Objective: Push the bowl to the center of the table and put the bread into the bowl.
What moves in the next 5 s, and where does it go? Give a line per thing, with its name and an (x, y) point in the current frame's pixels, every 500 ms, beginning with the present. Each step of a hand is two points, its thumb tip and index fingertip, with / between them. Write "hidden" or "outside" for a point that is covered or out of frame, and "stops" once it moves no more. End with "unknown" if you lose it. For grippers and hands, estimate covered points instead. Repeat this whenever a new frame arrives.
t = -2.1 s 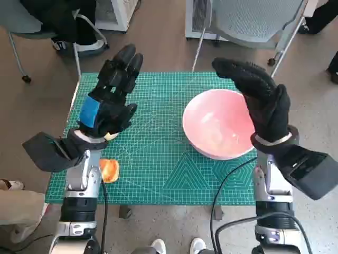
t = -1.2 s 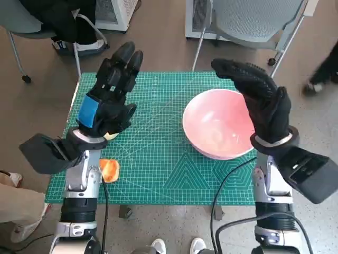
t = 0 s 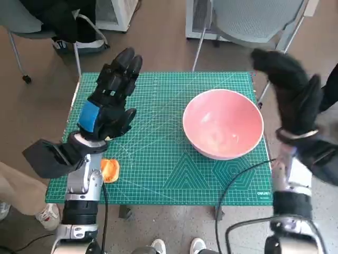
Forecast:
pink bowl: (222, 124) (222, 124) (222, 124) (222, 124) (222, 124) (222, 124) (222, 124) (219, 126) (212, 128) (206, 129) (199, 131)
hand on the left: (134, 111)/(139, 57) (134, 112)/(139, 60) (134, 113)/(138, 62) (132, 113)/(137, 63) (130, 115)/(135, 66) (130, 115)/(134, 66) (129, 115)/(133, 66) (128, 114)/(132, 66) (127, 116)/(131, 68) (124, 117)/(127, 70) (120, 118)/(122, 70)
hand on the right: (316, 76)/(254, 53) (334, 53)/(285, 42) (321, 59)/(288, 55) (313, 69)/(285, 70) (309, 81)/(282, 83) (301, 84)/(275, 85) (294, 86)/(268, 87) (285, 88)/(259, 89) (276, 88)/(251, 88) (268, 86)/(244, 86) (258, 83)/(234, 84)

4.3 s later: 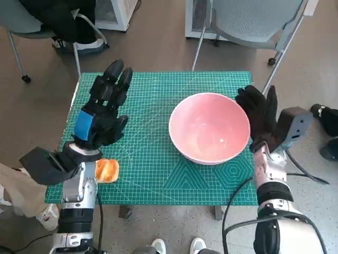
pink bowl: (209, 129) (202, 130) (195, 132) (188, 134) (183, 135) (178, 137) stops
hand on the left: (126, 117)/(129, 69) (122, 118)/(124, 70) (118, 118)/(119, 70) (114, 119)/(115, 71) (113, 121)/(112, 73) (112, 122)/(111, 74) (111, 122)/(111, 74) (111, 121)/(110, 73) (110, 122)/(109, 72) (110, 125)/(109, 67) (110, 129)/(109, 62)
hand on the right: (273, 87)/(248, 87) (262, 84)/(238, 85) (252, 82)/(228, 83) (242, 79)/(219, 82) (235, 77)/(211, 80) (231, 74)/(207, 77) (243, 67)/(210, 66) (254, 60)/(214, 56) (263, 56)/(216, 49) (265, 67)/(213, 56) (266, 78)/(210, 63)

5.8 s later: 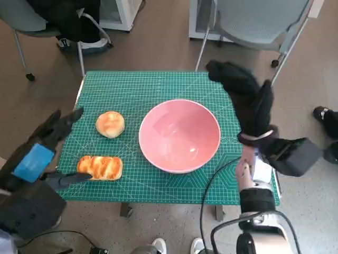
hand on the left: (90, 176)/(82, 110) (91, 187)/(95, 130) (94, 189)/(104, 138) (95, 187)/(102, 139) (98, 183)/(101, 139) (100, 185)/(102, 143) (101, 185)/(103, 144) (100, 183)/(104, 145) (99, 180)/(103, 149) (99, 180)/(105, 152) (101, 183)/(109, 154)
hand on the right: (268, 81)/(210, 64) (264, 83)/(206, 68) (266, 82)/(207, 67) (266, 82)/(208, 68) (265, 83)/(207, 68) (266, 82)/(208, 67) (266, 81)/(208, 67) (266, 81)/(207, 67) (265, 81)/(207, 68) (263, 82)/(206, 69) (261, 82)/(205, 69)

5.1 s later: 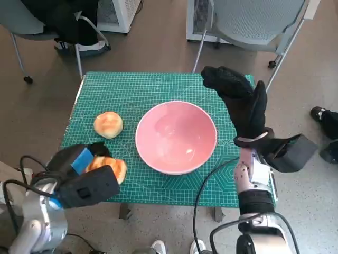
long ridged bread: (102, 169) (105, 144) (122, 117) (147, 117) (172, 117) (174, 131) (176, 146) stops
hand on the left: (101, 183)/(109, 155) (100, 158)/(116, 129) (114, 133)/(132, 102) (139, 132)/(158, 104) (165, 130)/(183, 107) (166, 135)/(186, 108) (166, 140)/(190, 110) (162, 132)/(185, 99) (120, 122)/(135, 80) (87, 114)/(95, 67) (91, 117)/(97, 74)
hand on the right: (260, 83)/(204, 69) (262, 83)/(205, 69) (265, 83)/(207, 69) (266, 85)/(209, 70) (268, 87)/(212, 71) (270, 87)/(213, 71) (271, 87)/(215, 70) (269, 87)/(212, 70) (268, 86)/(212, 70) (267, 85)/(211, 70) (264, 83)/(209, 68)

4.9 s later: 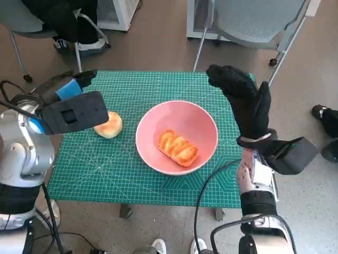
hand on the left: (89, 116)/(96, 72) (97, 124)/(103, 82) (103, 131)/(109, 91) (105, 132)/(112, 94) (108, 134)/(115, 97) (110, 136)/(117, 99) (111, 140)/(117, 103) (110, 139)/(117, 107) (109, 139)/(118, 110) (108, 139)/(119, 114) (109, 140)/(116, 114)
hand on the right: (265, 83)/(210, 68) (264, 82)/(208, 68) (263, 81)/(208, 67) (264, 81)/(208, 67) (266, 81)/(209, 67) (267, 85)/(210, 70) (269, 88)/(212, 72) (271, 89)/(214, 72) stops

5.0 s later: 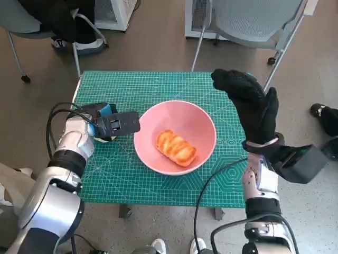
round bread bun: (105, 129) (104, 129) (103, 128) (101, 116) (102, 102) (105, 88) (148, 100) (163, 115) (168, 114) (177, 123) (187, 132)
hand on the left: (109, 140)/(116, 114) (109, 139)/(115, 113) (108, 139)/(113, 113) (106, 127)/(112, 101) (104, 114)/(115, 88) (102, 102)/(118, 76) (147, 115)/(163, 87) (163, 130)/(178, 106) (164, 128)/(183, 104) (163, 131)/(187, 91) (168, 132)/(186, 84)
hand on the right: (273, 89)/(215, 72) (269, 90)/(211, 74) (268, 91)/(211, 74) (265, 92)/(209, 75) (264, 92)/(208, 76) (263, 93)/(208, 76) (265, 95)/(209, 77) (271, 95)/(215, 76) (269, 96)/(213, 76) stops

